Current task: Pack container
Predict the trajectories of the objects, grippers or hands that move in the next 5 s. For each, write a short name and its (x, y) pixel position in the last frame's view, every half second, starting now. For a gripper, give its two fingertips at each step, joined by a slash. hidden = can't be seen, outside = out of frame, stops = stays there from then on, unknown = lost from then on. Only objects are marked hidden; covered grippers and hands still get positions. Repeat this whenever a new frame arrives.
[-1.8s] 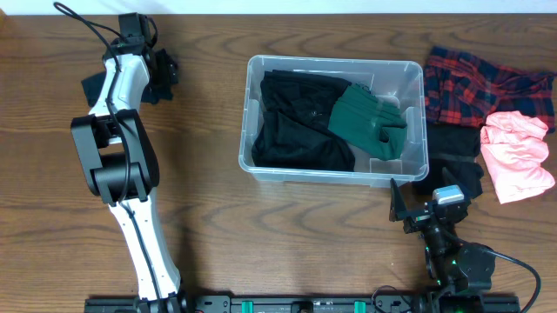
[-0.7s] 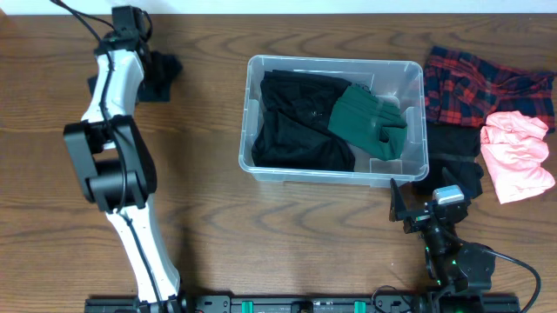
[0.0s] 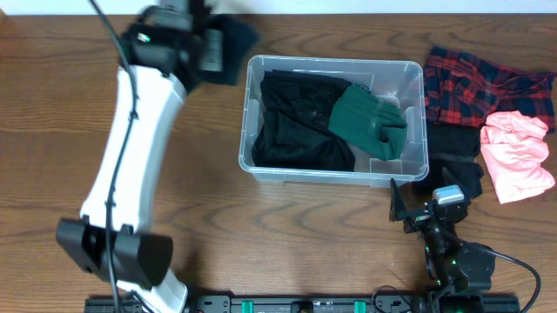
dark navy folded garment: (218, 50) (300, 68) (309, 84) (309, 98) (306, 103) (305, 103) (304, 103) stops
robot's left gripper: (203, 44)/(204, 44) (274, 56)/(275, 56) (287, 71)/(288, 71) (291, 77)/(312, 86) (295, 76)/(324, 88) (297, 80)/(298, 81) (290, 101)/(291, 101) (287, 79)/(288, 80) (154, 49)/(192, 50) (58, 76)/(105, 63) (45, 81)/(92, 66)

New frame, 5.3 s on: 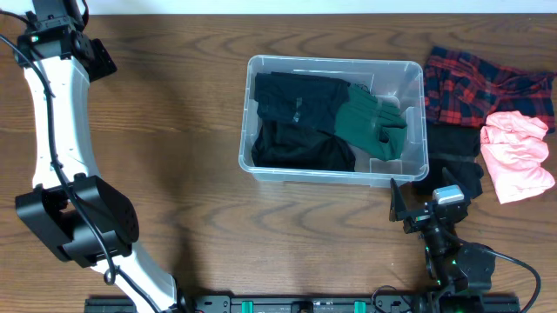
robot's right gripper: (392, 179)/(440, 169) (392, 179)/(440, 169) (394, 177)/(443, 168) (434, 166)/(493, 167) (445, 142)/(499, 147) (465, 150)/(509, 166) (457, 161)/(497, 174) (449, 160)/(482, 169) (451, 162)/(470, 167) (455, 164)/(460, 165) (452, 163)/(457, 165)

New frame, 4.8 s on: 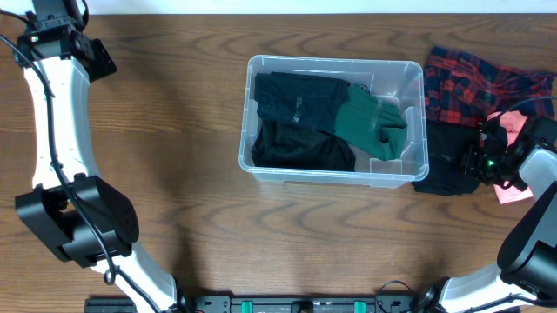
black folded garment: (450, 159) (458, 146) (456, 110) (393, 100) (375, 117) (369, 138) (365, 146) (368, 147) stops
robot's right gripper: (454, 163)/(459, 164) (468, 143)/(472, 145) (467, 107)/(472, 108) (393, 104)/(397, 104) (383, 119)/(386, 120) (372, 140)/(375, 141) (370, 149)/(375, 150) (377, 150)/(380, 151) (368, 151)/(396, 154) (381, 136)/(413, 136) (392, 130)/(392, 130)

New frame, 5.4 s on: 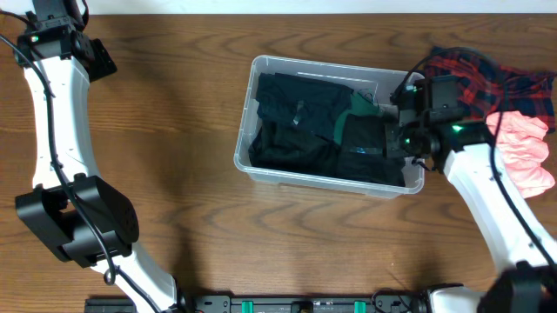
robot's right gripper: (386, 140)/(386, 140) (383, 154)/(383, 154) (383, 126)/(383, 126) (373, 131)/(377, 130) (371, 130)/(374, 129) (372, 143)/(377, 143) (355, 157)/(360, 156) (356, 165)/(364, 164) (358, 141)/(365, 140) (373, 166)/(373, 166) (371, 187)/(371, 187)

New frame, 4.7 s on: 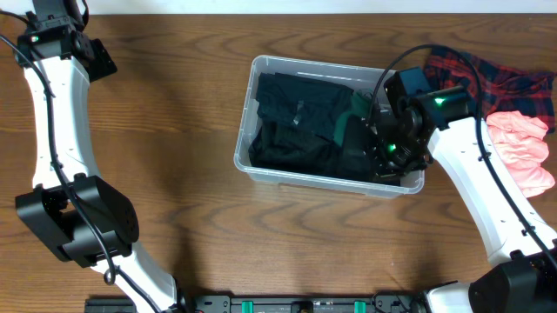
black folded garment: (371, 151) (371, 151) (371, 151) (371, 151) (371, 151) (373, 148) (376, 139) stops
robot's right gripper: (370, 176)/(370, 176) (375, 190)/(375, 190) (392, 192)/(392, 192) (394, 198)/(394, 198) (394, 200)/(394, 200) (397, 195)/(397, 195) (395, 184)/(395, 184) (413, 197)/(413, 197) (488, 174)/(491, 176) (525, 167)/(532, 174) outside

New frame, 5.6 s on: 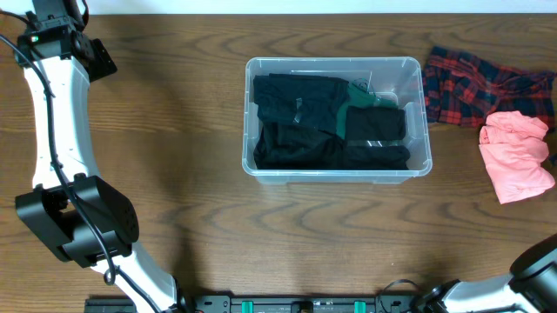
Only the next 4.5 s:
pink garment: (515, 156) (514, 156) (512, 155) (496, 130) (461, 69) (397, 59) (380, 78) (376, 89) (372, 96) (368, 103)
robot's right gripper: outside (526, 156)/(550, 186) (527, 166)/(531, 171) (535, 152)/(539, 156) (488, 72)/(493, 74) (406, 62)/(411, 64) (395, 83)/(400, 86) (391, 91)/(395, 95) (384, 102)/(388, 106) (383, 112)/(388, 115)

